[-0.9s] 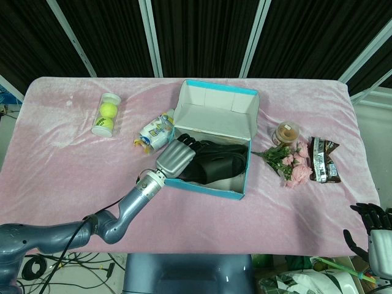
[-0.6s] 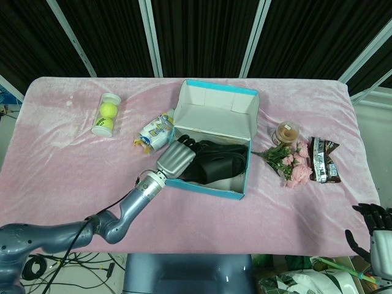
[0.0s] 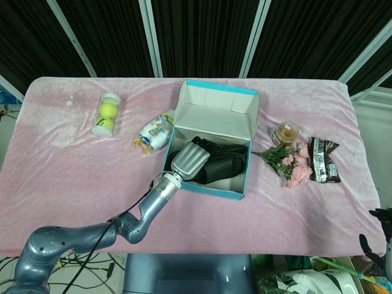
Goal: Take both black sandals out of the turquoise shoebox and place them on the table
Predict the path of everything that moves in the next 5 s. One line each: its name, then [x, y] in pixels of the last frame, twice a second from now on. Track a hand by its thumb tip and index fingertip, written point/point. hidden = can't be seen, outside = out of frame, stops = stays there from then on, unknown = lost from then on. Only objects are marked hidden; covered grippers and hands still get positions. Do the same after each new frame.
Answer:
black sandal: [207, 167] [214, 173] [213, 178] [206, 162] [146, 142] [99, 159] [112, 173] [112, 185] [114, 196] [118, 201] [118, 201]
black sandal: [209, 151] [214, 157] [213, 167] [209, 168] stops
turquoise shoebox: [212, 140] [216, 145] [219, 153] stops
left robot hand: [211, 171]/[221, 148] [222, 173]/[230, 156] [211, 171]/[220, 157] [194, 157]/[203, 143] [131, 136]/[138, 121] [90, 148]/[91, 135] [104, 164]/[111, 131] [108, 175]/[118, 138] [112, 184]/[117, 151] [126, 188]/[133, 151] [159, 183]/[170, 145]
right robot hand: [361, 235]/[369, 211] [371, 238]/[381, 215] [366, 235]/[374, 212] [366, 235]/[375, 213] [362, 231]/[369, 208] [355, 227]/[361, 204] [355, 228]/[361, 205] [357, 230]/[364, 206] [359, 231]/[366, 208] [359, 232]/[366, 209] [361, 234]/[368, 210]

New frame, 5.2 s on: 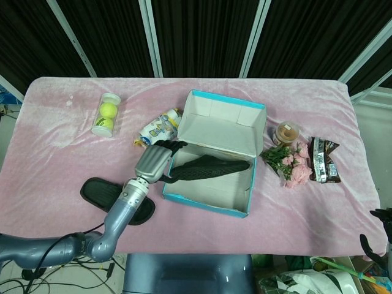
black sandal: [209, 168] [209, 168] [210, 169] [210, 171] [198, 164] [137, 152] [98, 154] [92, 162] [74, 167] [91, 163] [101, 158]
left robot hand: [177, 179]/[187, 144] [201, 184]/[211, 152] [206, 183]/[214, 157] [204, 176]/[211, 161] [187, 168]/[195, 152] [130, 157]/[134, 140] [95, 156]/[96, 134] [90, 160]/[88, 130] [74, 167]/[69, 133] [92, 163]/[87, 127] [99, 163]/[87, 121]
right robot hand: [362, 235]/[370, 211] [367, 237]/[376, 214] [370, 237]/[379, 214] [368, 235]/[377, 212] [365, 232]/[373, 209] [360, 228]/[366, 205] [356, 225]/[361, 202] [355, 223]/[360, 200] [354, 222]/[359, 199] [356, 225]/[362, 202] [357, 225]/[363, 202]

